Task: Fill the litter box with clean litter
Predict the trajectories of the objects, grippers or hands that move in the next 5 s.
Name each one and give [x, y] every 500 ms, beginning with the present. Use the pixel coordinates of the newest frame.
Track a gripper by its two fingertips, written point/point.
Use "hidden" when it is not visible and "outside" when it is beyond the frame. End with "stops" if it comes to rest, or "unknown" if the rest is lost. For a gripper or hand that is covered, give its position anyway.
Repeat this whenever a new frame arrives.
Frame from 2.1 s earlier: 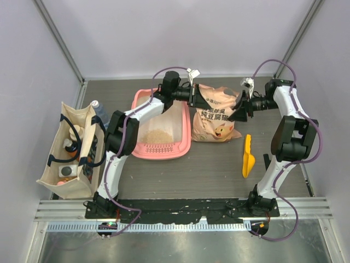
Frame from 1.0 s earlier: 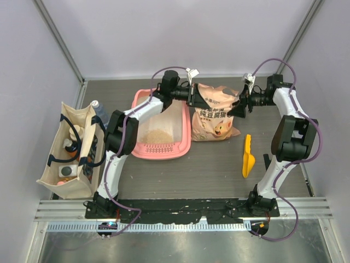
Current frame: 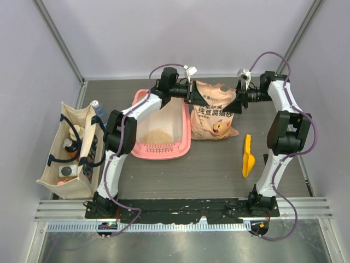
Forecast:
robot's left gripper: [207, 103]/[207, 103] [206, 103]/[206, 103] [208, 95]/[208, 95] [209, 97]/[209, 97] [206, 95]/[207, 95] [203, 83]/[208, 87] [210, 80]/[213, 99] [215, 79]/[219, 98] [212, 77]/[217, 96] [209, 84]/[214, 94] [214, 88]/[217, 91]
robot's right gripper: [222, 110]/[223, 102] [220, 108]/[220, 107] [227, 96]/[227, 96] [234, 94]/[234, 95] [232, 85]/[232, 83] [246, 69]/[258, 68] [238, 109]/[247, 105] [230, 110]/[237, 103] [224, 104]/[228, 100] [220, 102]/[224, 99] [222, 98]/[226, 94]

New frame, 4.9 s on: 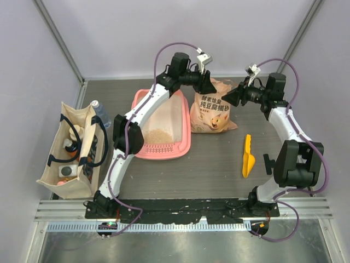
robot's left gripper: [214, 88]/[217, 91] [215, 88]/[220, 93] [214, 90]/[218, 99] [219, 93]/[221, 97] [218, 94]/[219, 96] [218, 93]/[218, 93] [218, 93]/[218, 93] [218, 93]/[218, 94] [218, 95]/[218, 95] [217, 95]/[217, 95] [210, 92]/[213, 94]
robot's right gripper: [222, 98]/[226, 94] [217, 95]/[220, 94] [216, 94]/[218, 94] [217, 92]/[218, 94] [218, 92]/[220, 95] [224, 94]/[227, 93] [234, 106]/[240, 101] [228, 115]/[231, 106] [227, 108]/[228, 99] [222, 103]/[223, 96] [222, 101]/[222, 101]

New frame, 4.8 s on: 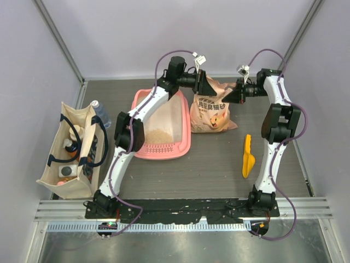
peach cat litter bag: [212, 106] [215, 107] [218, 108] [221, 107] [221, 107] [221, 106] [222, 106] [222, 104] [221, 104] [221, 104] [224, 105]
robot's left gripper: [214, 92]/[216, 94] [206, 94]/[210, 96] [221, 99]/[221, 99] [223, 87]/[227, 93] [219, 97]/[224, 104] [220, 96]/[222, 97] [215, 95]/[217, 97] [212, 100]/[215, 103] [212, 101]/[212, 102] [206, 94]/[209, 94] [211, 99]/[214, 99]
robot's right gripper: [222, 100]/[222, 100] [222, 101]/[222, 101] [233, 100]/[233, 100] [234, 103]/[235, 99] [233, 102]/[235, 92] [228, 96]/[229, 92] [229, 99]/[230, 96] [229, 98]/[230, 97] [232, 97]/[232, 97] [234, 96]/[234, 96] [236, 98]/[236, 99]

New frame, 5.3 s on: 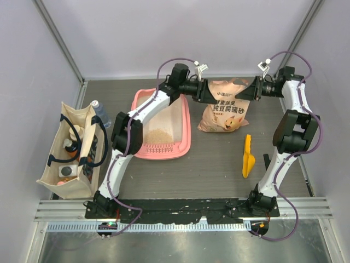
robot's left gripper: [214, 101]/[216, 102] [213, 100]/[213, 100] [210, 98]/[212, 100] [210, 99]/[210, 100] [206, 102]/[206, 102] [207, 100]/[207, 100] [190, 89]/[198, 87] [209, 90]/[211, 108] [217, 97]/[214, 116] [216, 93]/[216, 112] [209, 89]/[213, 107]
robot's right gripper: [235, 97]/[236, 96] [234, 101]/[235, 99] [231, 99]/[231, 98] [232, 101]/[232, 101] [231, 103]/[231, 103] [233, 101]/[233, 101] [234, 101]/[234, 101] [234, 103]/[234, 103] [233, 103]/[233, 103] [232, 94]/[232, 98] [230, 99]/[230, 102]

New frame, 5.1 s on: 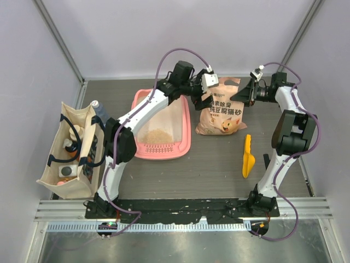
robot's left gripper: [209, 89]/[213, 107] [218, 94]/[219, 113] [225, 98]/[222, 117] [218, 91]/[222, 110] [202, 85]/[212, 91] [212, 98]/[217, 99] [210, 100]/[210, 100] [209, 102]/[209, 102] [209, 103]/[209, 103] [206, 102]/[209, 100] [194, 82]/[202, 93]
robot's right gripper: [230, 99]/[230, 102] [230, 101]/[230, 101] [231, 101]/[231, 101] [236, 103]/[236, 103] [236, 102]/[236, 102] [236, 101]/[236, 101] [238, 99]/[238, 99] [233, 98]/[232, 103] [230, 100]/[229, 105] [228, 103]/[228, 103] [229, 105]/[229, 105]

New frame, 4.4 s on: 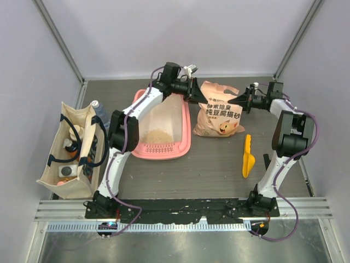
robot's left gripper: [207, 104]/[208, 102] [194, 83]/[203, 91] [225, 94]/[221, 114] [220, 102]/[217, 117] [220, 106]/[219, 115] [219, 111]/[219, 111] stops
robot's right gripper: [227, 103]/[227, 103] [229, 105]/[229, 105] [229, 105]/[229, 105] [228, 105]/[228, 105] [228, 105]/[228, 105] [230, 97]/[230, 101] [245, 93]/[247, 92] [240, 115]/[243, 99] [235, 129]/[236, 111] [232, 126]/[232, 110] [232, 119]/[232, 102]

